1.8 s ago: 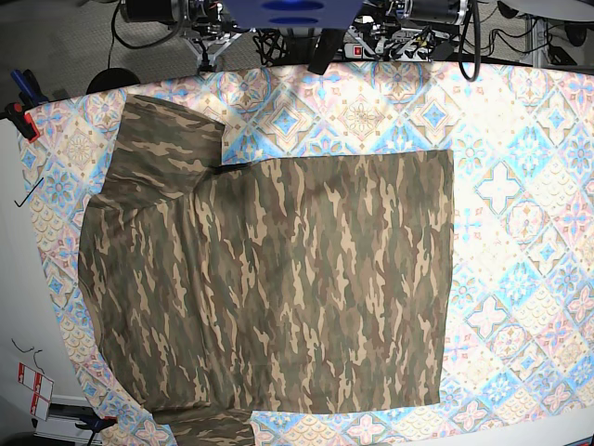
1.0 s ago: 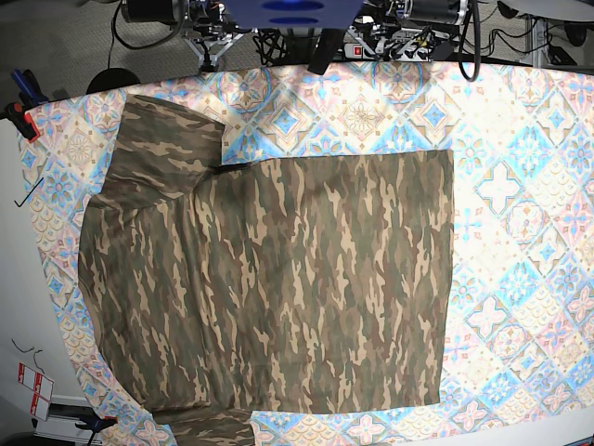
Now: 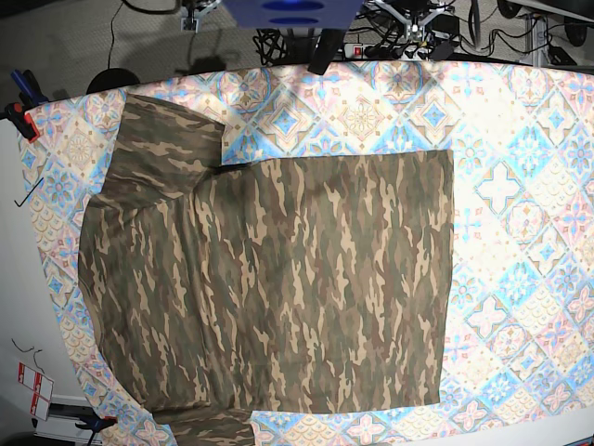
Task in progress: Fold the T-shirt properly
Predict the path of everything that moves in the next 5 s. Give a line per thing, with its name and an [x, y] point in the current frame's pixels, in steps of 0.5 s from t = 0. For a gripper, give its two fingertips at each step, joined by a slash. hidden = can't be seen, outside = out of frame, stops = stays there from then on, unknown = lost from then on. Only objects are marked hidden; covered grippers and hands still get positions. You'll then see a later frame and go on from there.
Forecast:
robot's left gripper: [401, 22]/[400, 22] [406, 16]/[405, 15] [413, 32]/[412, 32] [419, 86]/[418, 86] [446, 133]/[445, 133] [454, 167]/[453, 167] [471, 182]/[470, 182] [474, 184]/[473, 183] [468, 179]/[467, 179] [470, 174]/[469, 174] [478, 179]/[459, 174]
robot's right gripper: [209, 1]/[209, 1] outside outside [169, 24]/[168, 25] [137, 95]/[137, 95] [144, 135]/[143, 135] [127, 169]/[102, 162] [137, 142]/[118, 133] [158, 151]/[141, 143] [166, 149]/[150, 142] [168, 144]/[152, 137]

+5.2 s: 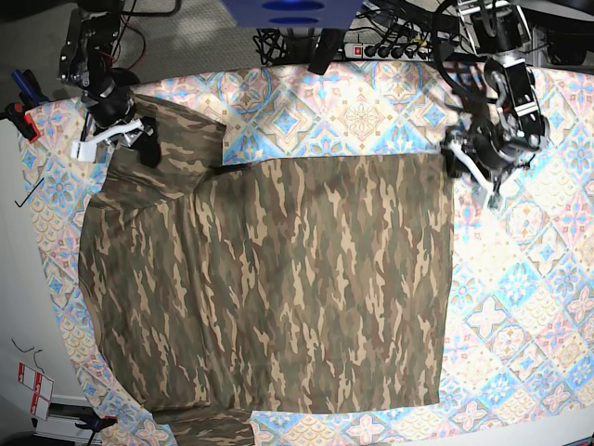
camouflage T-shirt: [261, 277] [261, 278] [261, 278] [260, 278] [260, 278] [260, 278] [260, 278] [259, 279] [258, 279] [259, 279] [270, 262]
robot's left gripper: [468, 168]/[449, 164] [441, 177]/[429, 173] [427, 171]/[423, 169] [399, 142]/[398, 141] [431, 152]/[431, 151] [478, 162]/[461, 158] [445, 161]/[417, 158] [398, 165]/[370, 157] [391, 166]/[383, 164] [389, 169]/[386, 168] [429, 144]/[426, 143]
robot's right gripper: [171, 144]/[155, 137] [177, 145]/[161, 138] [182, 139]/[175, 137] [186, 136]/[185, 136] [182, 138]/[181, 138] [181, 137]/[180, 138] [180, 136]/[179, 136] [180, 136]/[178, 136] [179, 136]/[178, 136] [179, 137]/[178, 137] [171, 128]/[170, 128]

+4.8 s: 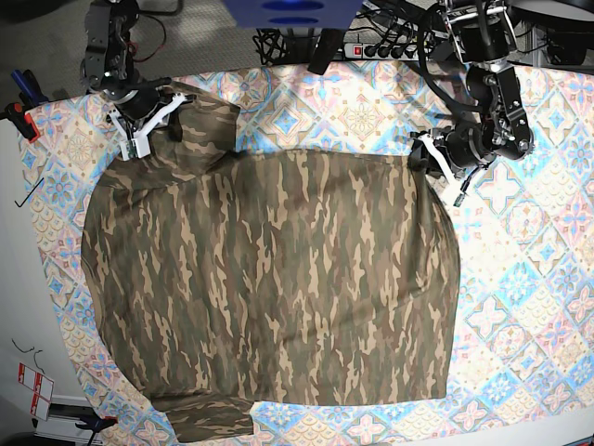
camouflage T-shirt: [265, 269] [276, 252] [301, 237] [322, 225] [324, 224] [324, 223] [324, 223] [324, 223] [324, 222] [319, 227] [311, 240]
robot's left gripper: [421, 149]/[418, 148] [440, 127]/[438, 126] [476, 90]/[473, 89] [512, 114]/[508, 113] [506, 114]/[503, 113] [504, 114]/[501, 113] [504, 114]/[501, 113] [504, 114]/[501, 113] [504, 114]/[501, 113] [506, 111]/[503, 110] [468, 129]/[465, 128]
robot's right gripper: [179, 128]/[178, 128] [142, 135]/[140, 135] [130, 132]/[129, 132] [114, 159]/[113, 159] [134, 158]/[131, 158] [156, 140]/[139, 135] [181, 117]/[166, 110] [207, 94]/[191, 91] [245, 92]/[231, 93] [186, 102]/[185, 102] [125, 134]/[124, 134]

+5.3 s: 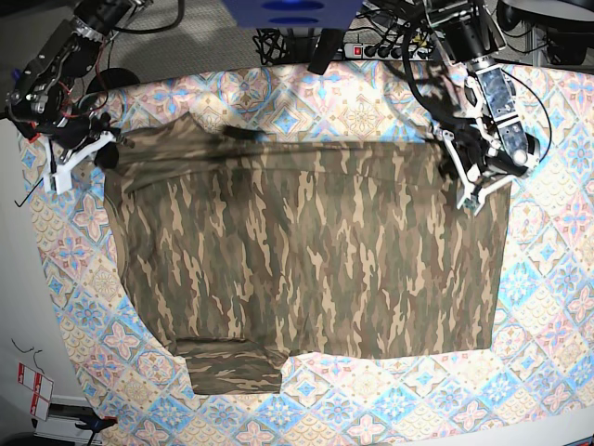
camouflage T-shirt: [305, 249] [309, 260] [311, 263] [312, 267] [314, 272] [316, 277] [318, 281] stops
robot's left gripper: [473, 143]/[470, 142] [501, 167]/[498, 166] [504, 167]/[501, 166] [523, 190]/[520, 189] [527, 219]/[524, 219] [504, 241]/[501, 240] [506, 257]/[503, 257] [499, 269]/[497, 269] [514, 265]/[485, 266] [536, 301]/[504, 302] [568, 257]/[538, 260]
robot's right gripper: [114, 147]/[113, 147] [117, 188]/[116, 188] [125, 209]/[123, 210] [140, 224]/[138, 224] [145, 236]/[144, 237] [153, 255]/[152, 255] [167, 263]/[166, 263] [178, 279]/[177, 279] [189, 312]/[161, 316] [170, 329]/[138, 335] [108, 261]/[78, 257]

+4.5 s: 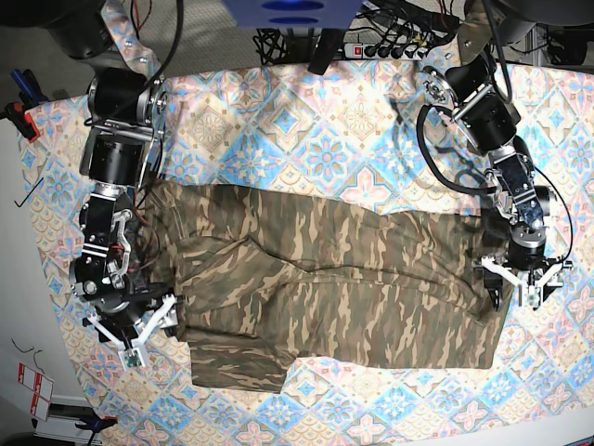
camouflage T-shirt: [318, 283] [318, 283] [318, 283] [318, 283] [318, 283] [318, 283] [318, 283] [318, 282] [311, 278] [298, 269] [284, 255]
robot's left gripper: [535, 299]/[503, 300] [568, 254]/[537, 258] [545, 246]/[515, 244] [549, 241]/[519, 237] [552, 250]/[522, 247] [556, 245]/[529, 246] [516, 235]/[490, 236] [491, 227]/[479, 226] [477, 222]/[470, 222] [471, 199]/[468, 199] [472, 170]/[468, 170]
robot's right gripper: [169, 324]/[138, 330] [110, 257]/[80, 253] [153, 202]/[126, 199] [179, 216]/[156, 209] [190, 213]/[168, 206] [191, 209]/[168, 203] [192, 207]/[169, 202] [180, 190]/[178, 191] [147, 187]/[145, 187] [135, 188]/[133, 188] [98, 193]/[96, 193]

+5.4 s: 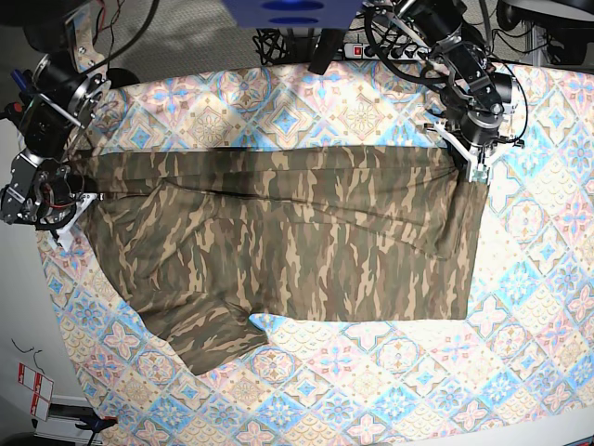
camouflage T-shirt: [277, 243] [274, 230] [253, 217] stops
robot's left gripper: [469, 144]/[465, 144] [473, 121]/[469, 120] [484, 95]/[480, 94] [509, 95]/[506, 94] [519, 163]/[496, 156] [489, 224]/[467, 218] [473, 241]/[453, 236] [464, 246]/[445, 240] [465, 245]/[445, 240] [461, 267]/[442, 262] [443, 267]/[424, 262]
robot's right gripper: [88, 177]/[86, 177] [80, 165]/[78, 165] [62, 152]/[61, 152] [64, 153]/[63, 153] [57, 191]/[35, 192] [57, 218]/[33, 220] [96, 237]/[74, 237] [105, 269]/[83, 266] [109, 250]/[88, 245] [140, 253]/[118, 249] [140, 250]/[118, 246]

